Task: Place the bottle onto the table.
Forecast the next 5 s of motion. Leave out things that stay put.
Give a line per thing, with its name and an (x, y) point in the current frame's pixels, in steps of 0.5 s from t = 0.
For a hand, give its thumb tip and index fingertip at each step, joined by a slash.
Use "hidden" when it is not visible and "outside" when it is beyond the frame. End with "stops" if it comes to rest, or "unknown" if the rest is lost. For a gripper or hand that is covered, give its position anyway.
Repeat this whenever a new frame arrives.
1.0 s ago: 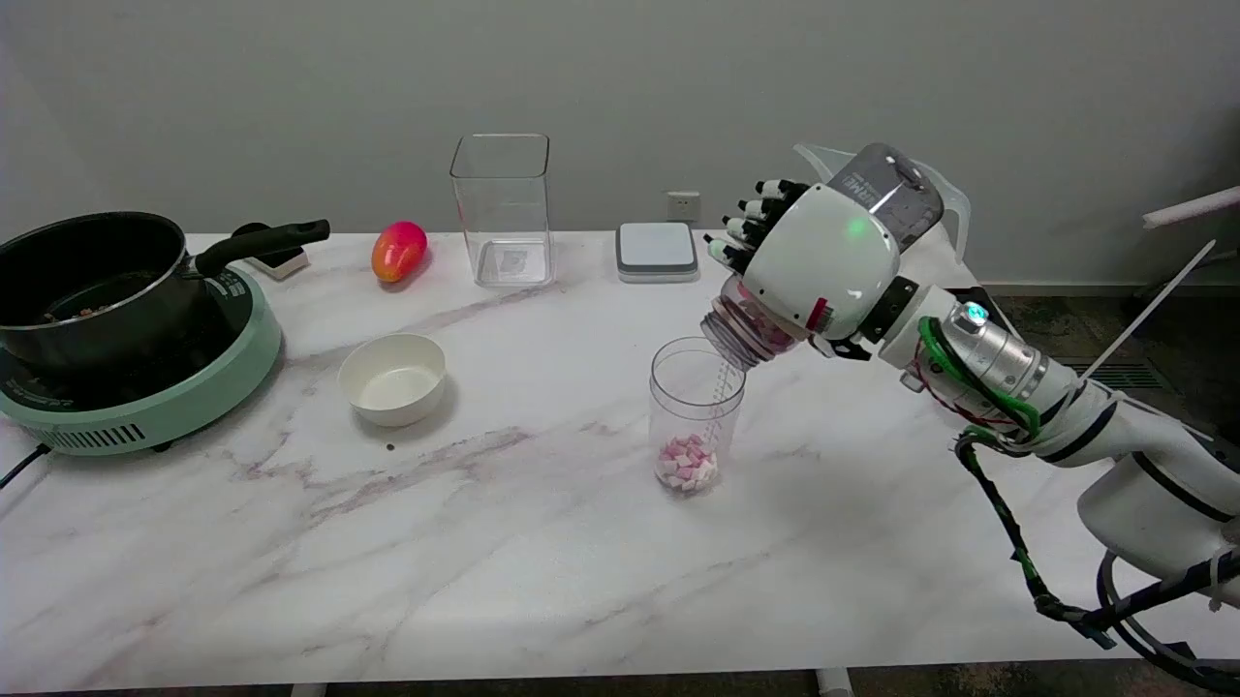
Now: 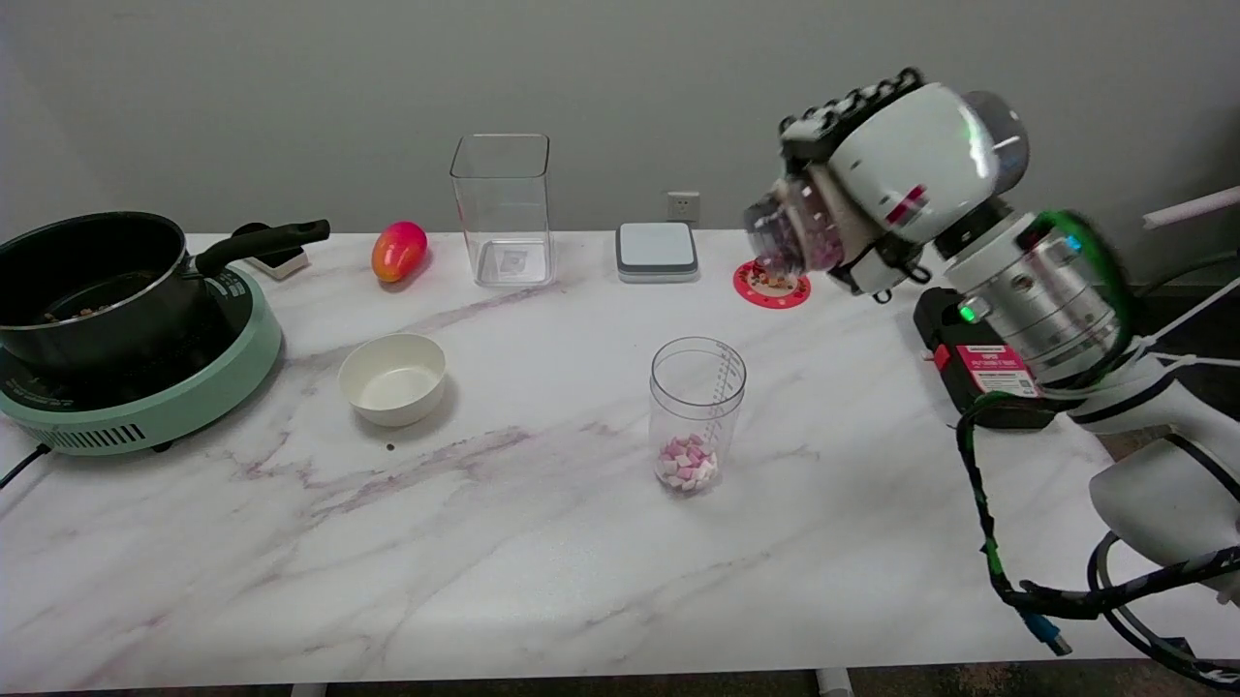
clear bottle with beige sleeve: (887, 186) (912, 219) (887, 239) (841, 239) (814, 251) (802, 268) (800, 283) (800, 303) stops
five-fingered robot hand: (845, 277)/(790, 170) (856, 259)/(863, 191) (833, 246)/(858, 206) (795, 237)/(812, 205) (772, 248)/(784, 213) (761, 262)/(773, 226) (758, 276)/(771, 235) (775, 308)/(782, 223) (802, 331)/(806, 205) (820, 337)/(808, 194) (868, 333)/(849, 213)

